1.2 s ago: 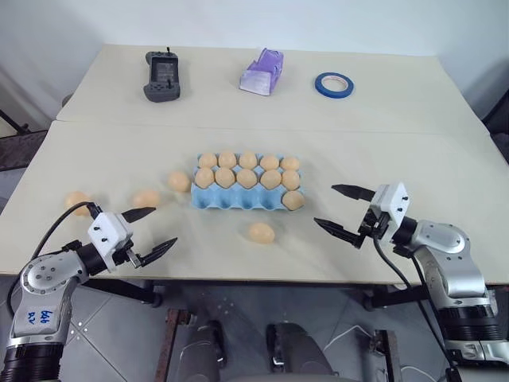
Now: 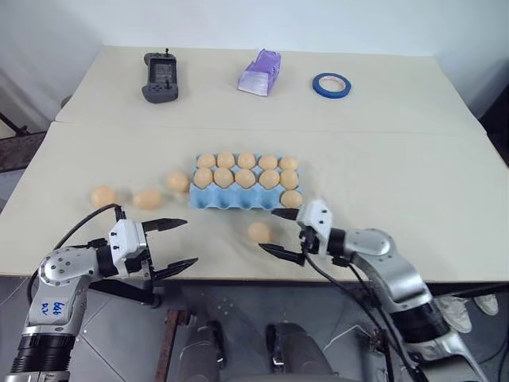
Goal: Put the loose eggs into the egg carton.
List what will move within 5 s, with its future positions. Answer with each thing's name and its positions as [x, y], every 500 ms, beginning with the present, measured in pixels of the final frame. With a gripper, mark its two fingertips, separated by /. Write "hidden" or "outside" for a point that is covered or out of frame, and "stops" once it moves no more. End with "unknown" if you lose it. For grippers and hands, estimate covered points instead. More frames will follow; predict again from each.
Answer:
brown egg: [261, 232] [262, 217] [266, 191] [271, 197] [269, 196] [268, 196] [273, 196] [278, 197] stops
brown egg: [147, 200] [148, 200] [148, 200] [151, 200] [151, 199] [150, 200] [175, 191] [232, 183] [242, 189] [251, 194] [255, 197]
brown egg: [178, 182] [178, 182] [179, 182] [181, 181] [181, 181] [179, 182] [181, 181] hidden hidden [189, 178] [188, 178]
brown egg: [103, 197] [102, 198] [96, 198] [91, 198] [89, 199] [89, 200] [97, 196] [103, 193] stops
left gripper: [188, 221]/[199, 259] [183, 224]/[196, 260] [181, 220]/[196, 255] [161, 213]/[184, 242] [117, 203]/[152, 218] [145, 177]/[173, 190] [178, 178]/[192, 187] [242, 171]/[250, 184] [196, 176]/[214, 192] [151, 180]/[177, 200] [127, 187]/[158, 205]
right gripper: [270, 212]/[258, 244] [259, 203]/[248, 226] [265, 178]/[251, 200] [280, 184]/[266, 217] [310, 204]/[298, 241] [309, 199]/[295, 236] [311, 197]/[296, 233] [310, 194]/[295, 230] stops

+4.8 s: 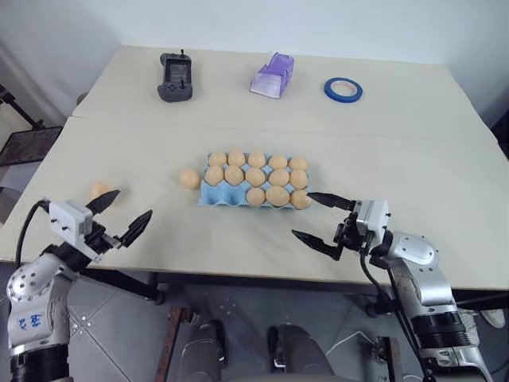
brown egg: [189, 178] [186, 177] [182, 176] [179, 175] [204, 185] [230, 194] stops
brown egg: [102, 193] [101, 194] [101, 194] [100, 194] [100, 194] [99, 194] [97, 195] [99, 194] [101, 193] [125, 181] [200, 183]
left gripper: [120, 190]/[153, 210] [139, 183]/[167, 198] [157, 175]/[181, 186] [171, 169]/[192, 176] [194, 167]/[213, 185] [216, 166]/[235, 193] [130, 192]/[160, 209] [63, 208]/[104, 206] [81, 182]/[116, 182] [116, 175]/[142, 178] [200, 170]/[215, 188]
right gripper: [306, 193]/[291, 230] [307, 194]/[291, 230] [307, 195]/[291, 231] [308, 194]/[290, 230] [309, 191]/[291, 227] [310, 188]/[291, 224] [297, 191]/[285, 231] [281, 201]/[274, 244] [280, 200]/[273, 242] [282, 202]/[272, 243] [285, 199]/[274, 238]

